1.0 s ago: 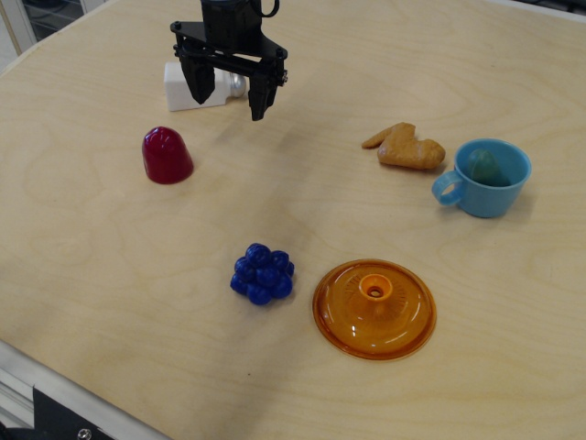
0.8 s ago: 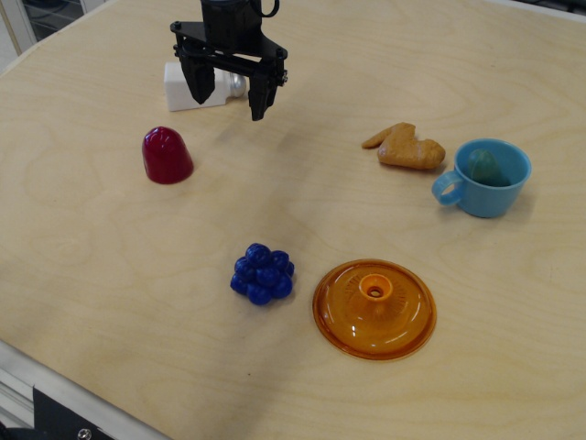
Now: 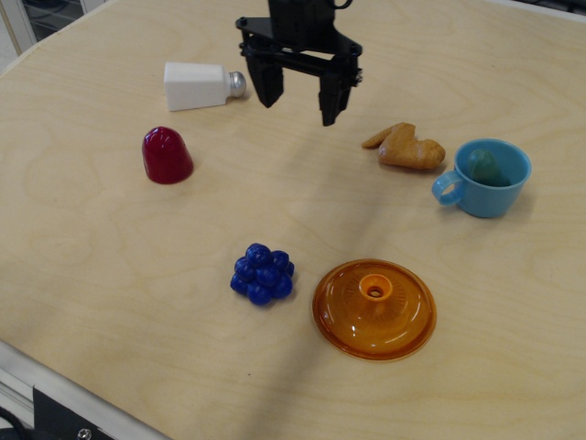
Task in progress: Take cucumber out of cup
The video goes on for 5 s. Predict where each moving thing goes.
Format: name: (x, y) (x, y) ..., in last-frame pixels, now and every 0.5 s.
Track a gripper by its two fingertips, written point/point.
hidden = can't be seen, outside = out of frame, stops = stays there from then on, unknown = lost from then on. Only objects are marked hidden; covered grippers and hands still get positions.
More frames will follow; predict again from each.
green toy cucumber: (486, 174) (486, 174) (486, 174) (485, 174) (484, 173) (487, 168) (483, 128) (433, 94) (307, 94) (260, 140) (250, 145)
black robot gripper: (268, 106)/(328, 125) (361, 103)/(416, 132) (440, 132)/(494, 170) (450, 147)/(492, 176) (460, 161)/(491, 181) (461, 157)/(493, 175) (456, 118)/(489, 137) (403, 89)/(440, 106) (282, 93)/(317, 103) (235, 148)/(267, 156) (225, 156)/(256, 162)

